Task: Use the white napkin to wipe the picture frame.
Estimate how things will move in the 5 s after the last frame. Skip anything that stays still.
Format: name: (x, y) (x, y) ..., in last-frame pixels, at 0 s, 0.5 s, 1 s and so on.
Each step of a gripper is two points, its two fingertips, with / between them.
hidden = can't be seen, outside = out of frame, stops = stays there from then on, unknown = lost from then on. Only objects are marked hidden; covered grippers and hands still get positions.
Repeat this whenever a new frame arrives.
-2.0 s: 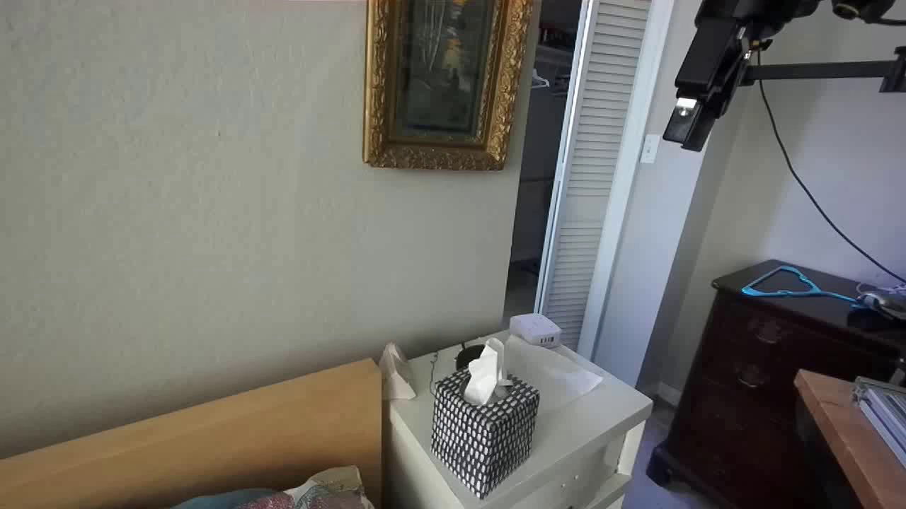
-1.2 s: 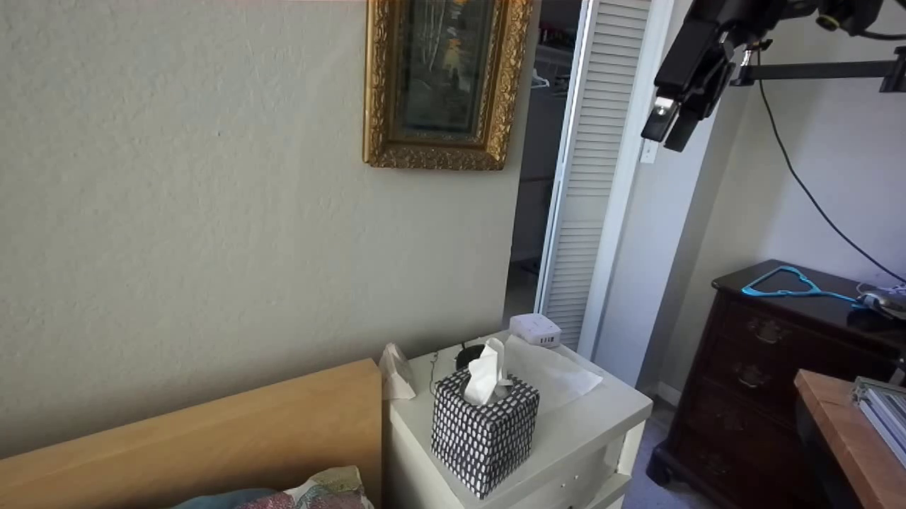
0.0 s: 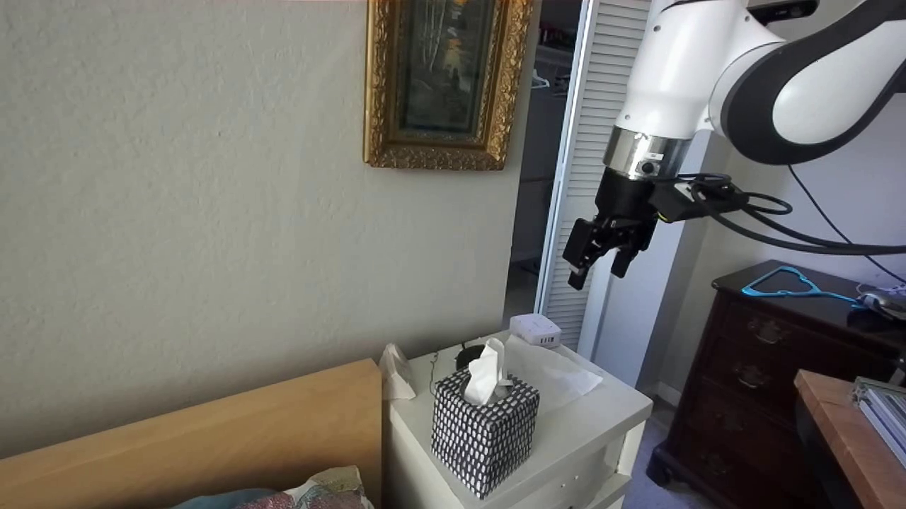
gripper: (614, 275)/(575, 286) (618, 286)/(579, 299) (611, 332)/(573, 348) (597, 358)/(559, 377) (591, 366)/(552, 385) (583, 362)/(559, 384) (574, 371)/(562, 395) (565, 380)/(558, 397) (559, 387)/(558, 390) (554, 382)/(554, 382) (553, 349)/(553, 349)

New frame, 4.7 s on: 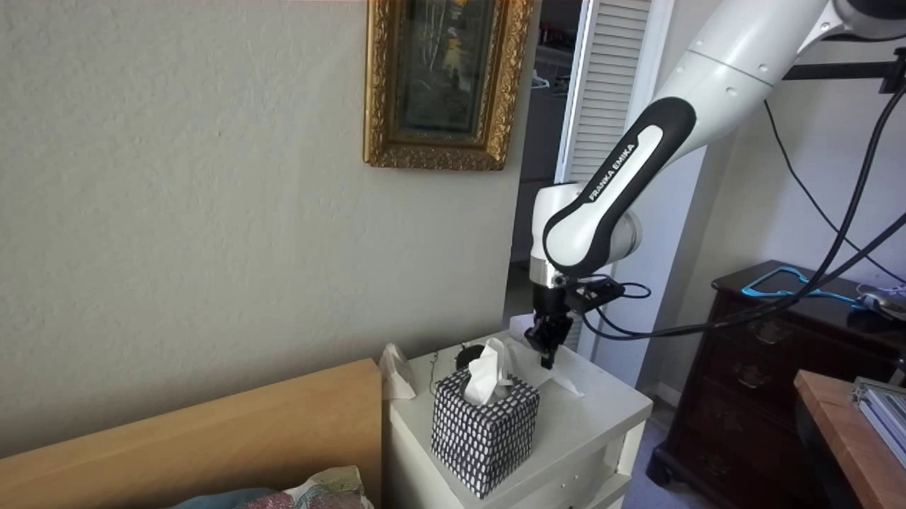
white napkin: (535, 365) (546, 350) (534, 317) (521, 282) (518, 226) (514, 183) (514, 174) (497, 139) (483, 110) (472, 112) (474, 146)
gripper: (548, 368)/(548, 368) (562, 337)/(561, 337) (553, 324)/(553, 324) (537, 272)/(537, 272) (530, 211)/(529, 211) (529, 169)/(529, 169) (530, 161)/(529, 161) (519, 141)/(519, 141) (485, 69)/(485, 69) (471, 80)/(471, 80) (472, 119)/(472, 119)

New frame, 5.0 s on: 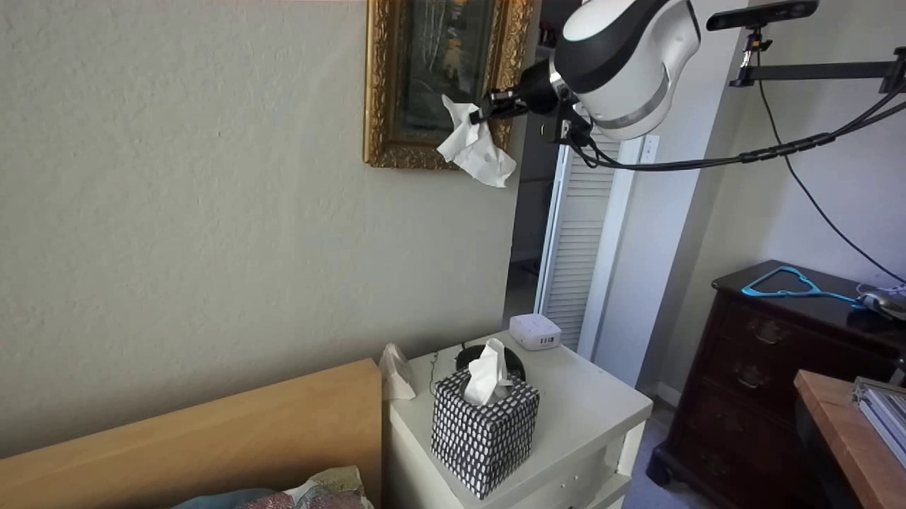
white napkin: (474, 146) (489, 168) (490, 144) (491, 116) (484, 139) (491, 161) (489, 140) (490, 106) (499, 56) (506, 25) (508, 20)
gripper: (472, 119)/(472, 119) (492, 147)/(492, 147) (490, 132)/(489, 132) (494, 95)/(494, 95) (491, 115)/(491, 114) (497, 138)/(496, 138) (493, 119)/(493, 119) (497, 79)/(497, 79) (508, 24)/(508, 24) outside outside

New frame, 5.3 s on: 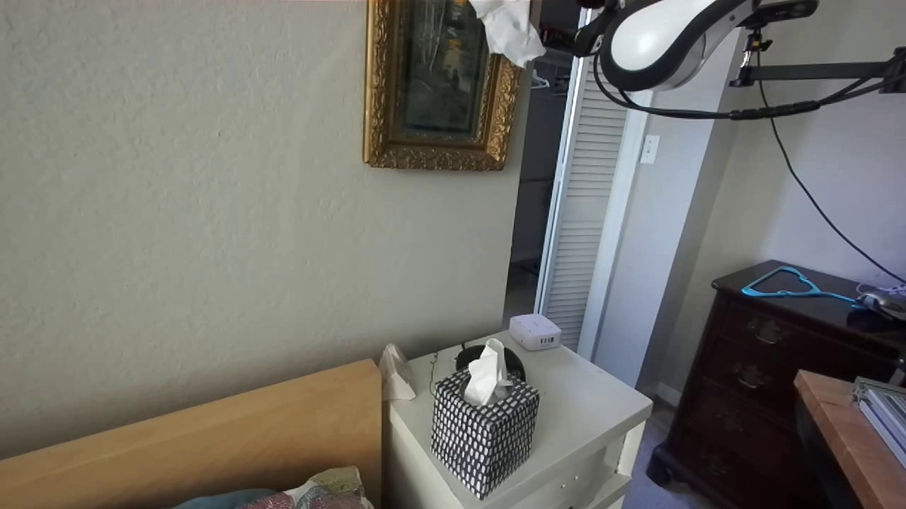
white napkin: (510, 17) (500, 46) (495, 79) (491, 117) (483, 155) (487, 158) (489, 133) (492, 93) (502, 55) (513, 17) hidden
gripper: outside (497, 19)/(497, 19) (490, 54)/(490, 54) (485, 94)/(485, 94) (481, 134)/(481, 134) (487, 135)/(487, 135) (493, 114)/(492, 114) (496, 71)/(496, 71) (502, 21)/(501, 21) outside outside

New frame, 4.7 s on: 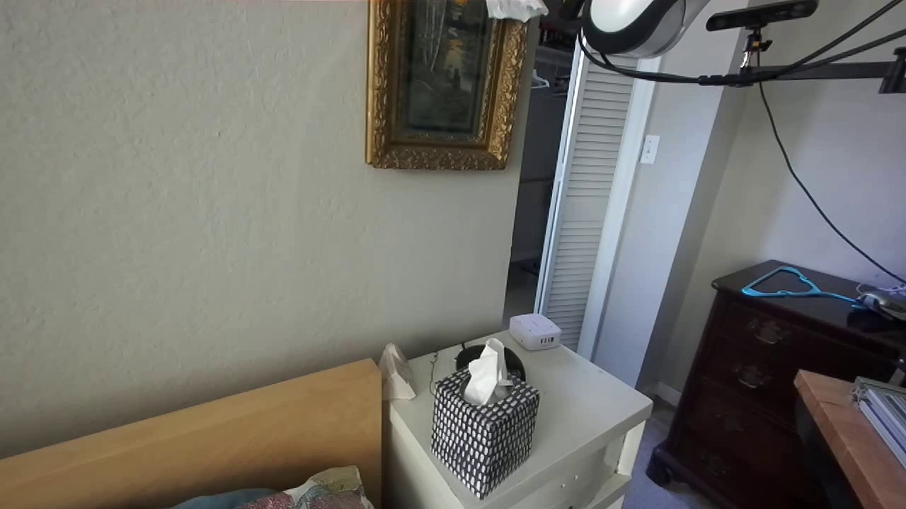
white napkin: (517, 4) hidden hidden (512, 6) (498, 25) (493, 61) (488, 104) (484, 169) (498, 233) (516, 262) (528, 282)
gripper: outside outside outside outside outside (493, 39)/(493, 39) (492, 82)/(492, 82) (488, 145)/(488, 145) (500, 209)/(499, 209) (517, 242)/(516, 242) (531, 260)/(531, 261)

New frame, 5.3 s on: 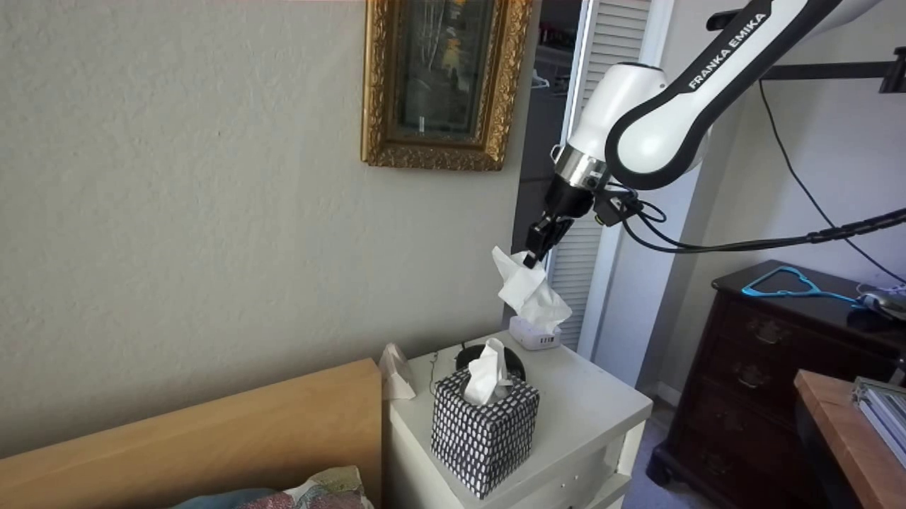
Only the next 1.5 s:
white napkin: (531, 291) (563, 359) stops
gripper: (534, 263)/(528, 266) (545, 243)/(528, 252) (591, 214)/(584, 215) (660, 174)/(663, 179)

